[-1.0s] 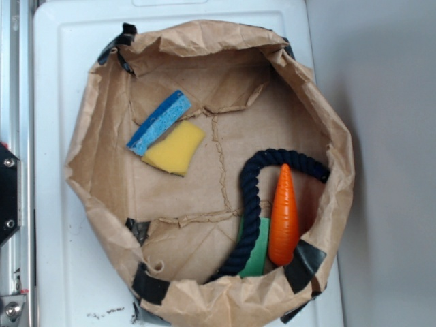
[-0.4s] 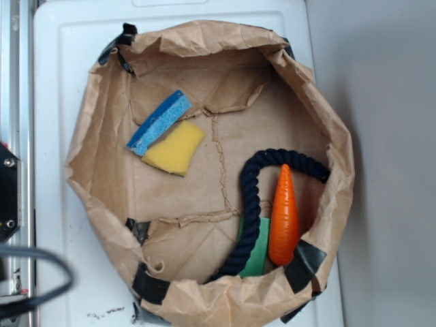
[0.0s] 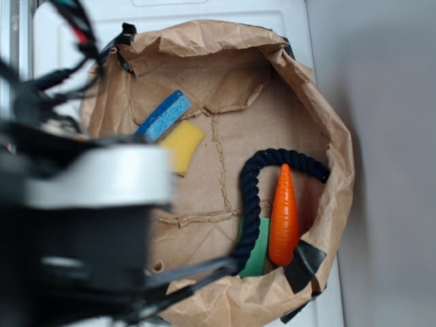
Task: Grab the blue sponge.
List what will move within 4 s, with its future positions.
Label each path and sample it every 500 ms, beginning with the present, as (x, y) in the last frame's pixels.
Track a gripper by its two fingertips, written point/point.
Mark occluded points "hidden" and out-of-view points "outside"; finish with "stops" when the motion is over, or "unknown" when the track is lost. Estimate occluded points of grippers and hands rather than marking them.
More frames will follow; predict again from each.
brown paper bag: (211, 173) (211, 173) (211, 173) (211, 173) (211, 172) (216, 168) (220, 165) (218, 166) (212, 170)
robot's right gripper: (76, 160)/(109, 252) (183, 152)/(218, 224) (185, 151)/(219, 223) (198, 142)/(231, 207) (192, 103)/(223, 159) (173, 82)/(208, 135) (166, 60)/(200, 114) (164, 80)/(192, 134) (160, 108)/(181, 153)

